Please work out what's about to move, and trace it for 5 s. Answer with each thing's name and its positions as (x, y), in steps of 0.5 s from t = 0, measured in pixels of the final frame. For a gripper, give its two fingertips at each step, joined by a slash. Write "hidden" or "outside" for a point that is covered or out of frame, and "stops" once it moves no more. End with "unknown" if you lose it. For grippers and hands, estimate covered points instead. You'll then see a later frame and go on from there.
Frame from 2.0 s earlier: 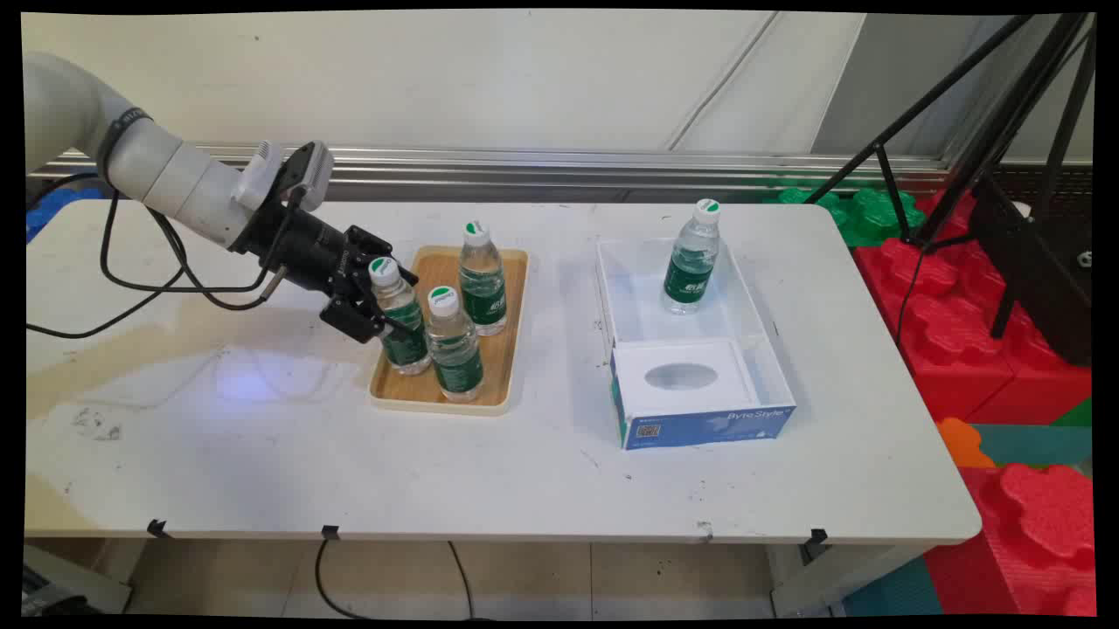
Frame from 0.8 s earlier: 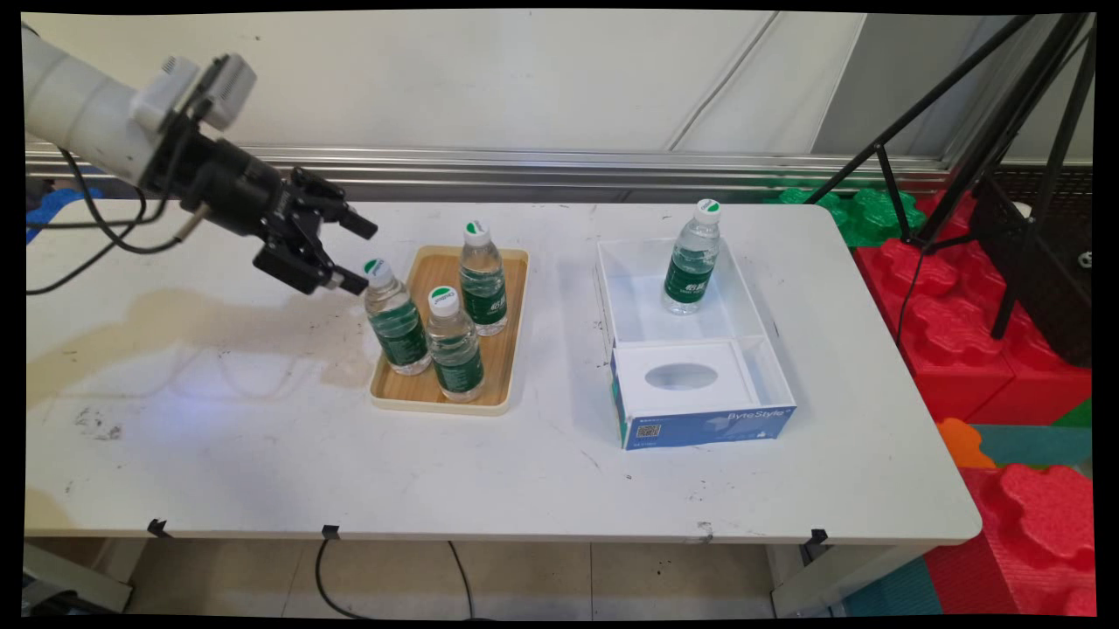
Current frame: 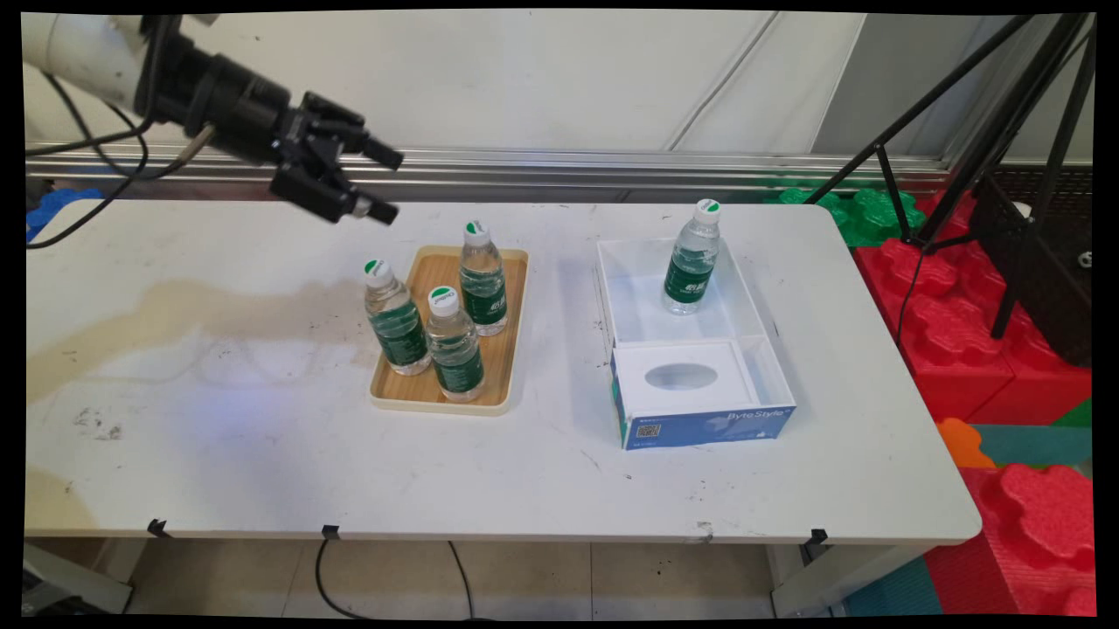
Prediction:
black robot gripper: (393, 217)/(400, 162) (471, 189)/(467, 136) (540, 192)/(530, 142) (596, 213)/(582, 161) (635, 233)/(621, 182) (658, 246)/(645, 195) (675, 257)/(663, 205) (691, 267)/(681, 215) (703, 266)/(693, 216) (708, 267)/(699, 218) (713, 266)/(703, 222)

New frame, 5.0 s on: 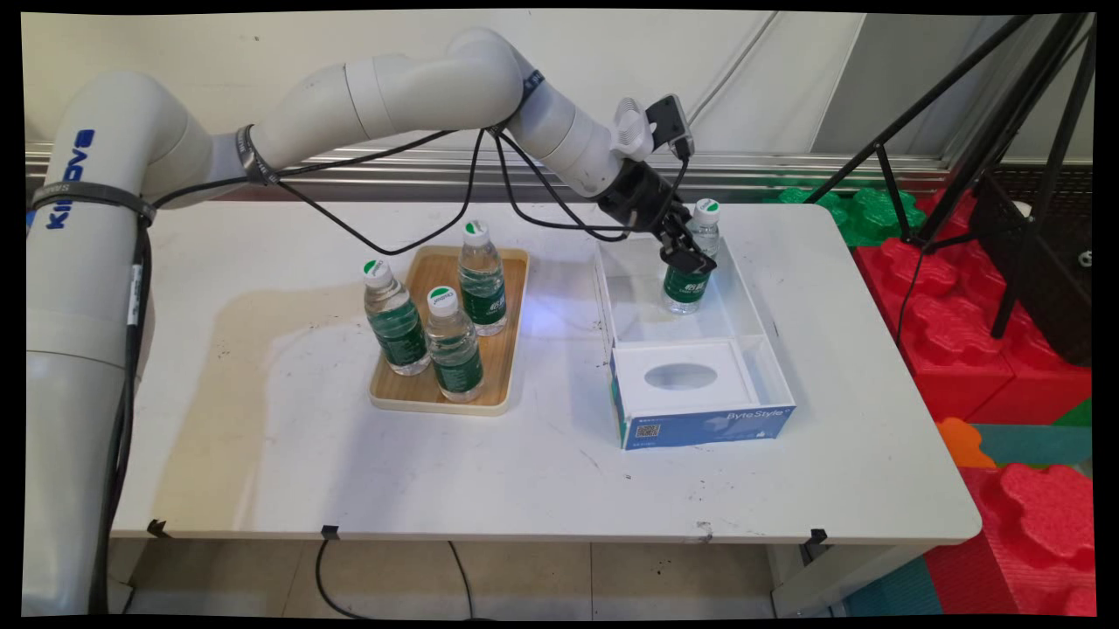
water bottle with green label: (692, 260) (694, 260) (689, 243) (683, 225) (677, 206) (652, 175) (604, 134) (528, 102) (438, 98) (378, 122) (359, 162)
black robot gripper: (713, 266)/(703, 222) (715, 262)/(706, 230) (709, 245)/(701, 215) (702, 228)/(695, 197) (696, 210)/(689, 180) (671, 177)/(666, 149) (621, 133)/(617, 105) (541, 95)/(539, 67) (447, 88)/(449, 60) (386, 117)/(390, 89) (367, 162)/(373, 135)

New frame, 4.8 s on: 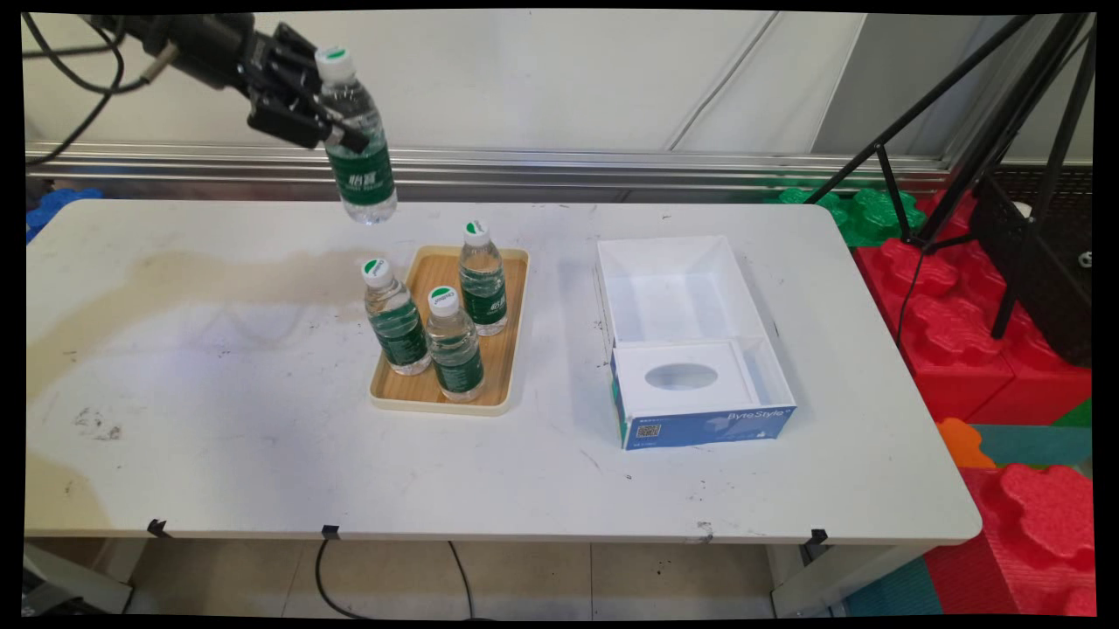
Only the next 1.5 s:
water bottle with green label: (357, 142) (362, 192) (386, 231) (408, 245)
black robot gripper: (365, 142)/(371, 114) (370, 192)/(376, 166) (393, 236)/(399, 210) (416, 249)/(420, 223)

